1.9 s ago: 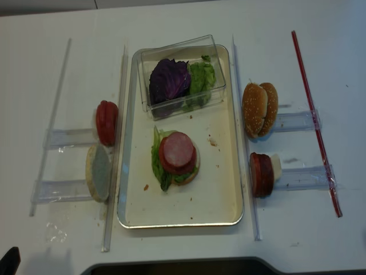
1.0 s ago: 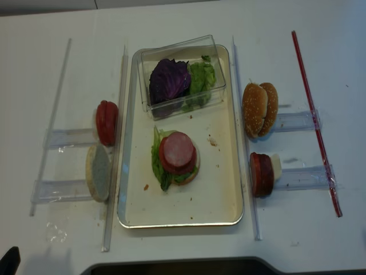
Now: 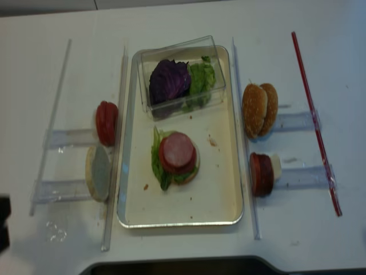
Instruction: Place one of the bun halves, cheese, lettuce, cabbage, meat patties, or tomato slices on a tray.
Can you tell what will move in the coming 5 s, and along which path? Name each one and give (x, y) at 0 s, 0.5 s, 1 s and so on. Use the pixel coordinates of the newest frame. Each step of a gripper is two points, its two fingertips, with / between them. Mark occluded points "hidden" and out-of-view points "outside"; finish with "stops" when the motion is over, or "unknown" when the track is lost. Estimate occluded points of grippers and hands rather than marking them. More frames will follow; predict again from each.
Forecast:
purple cabbage leaf: (165, 81) (165, 81) (165, 81) (165, 81) (165, 81) (166, 82) (168, 85) (166, 77) (164, 74) (165, 85) (170, 125)
black robot gripper: (0, 252)/(6, 246) (11, 115)/(45, 108) (74, 60)/(113, 63) (111, 63)/(144, 68) (148, 66)/(176, 72) (156, 84)/(177, 87) (165, 85)/(171, 84) (166, 72)/(171, 70) (165, 68)/(170, 66) (166, 80)/(171, 78) (173, 122)/(178, 120)

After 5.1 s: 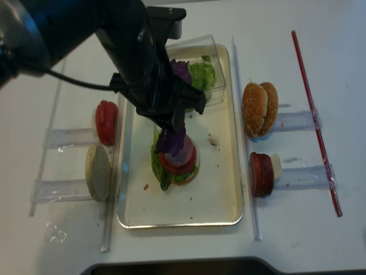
purple cabbage leaf: (172, 136) (173, 149) (174, 149) (179, 152) (178, 150) (179, 149) (183, 150) (190, 159) stops
black robot gripper: (175, 132)/(180, 130) (174, 149)/(180, 147) (175, 149)/(181, 146) (177, 148)/(185, 147) (166, 137)/(184, 141) (155, 124)/(182, 133) (145, 110)/(175, 119) (99, 97)/(132, 105) (43, 115)/(79, 116) (28, 164)/(61, 163) (13, 212)/(43, 209)

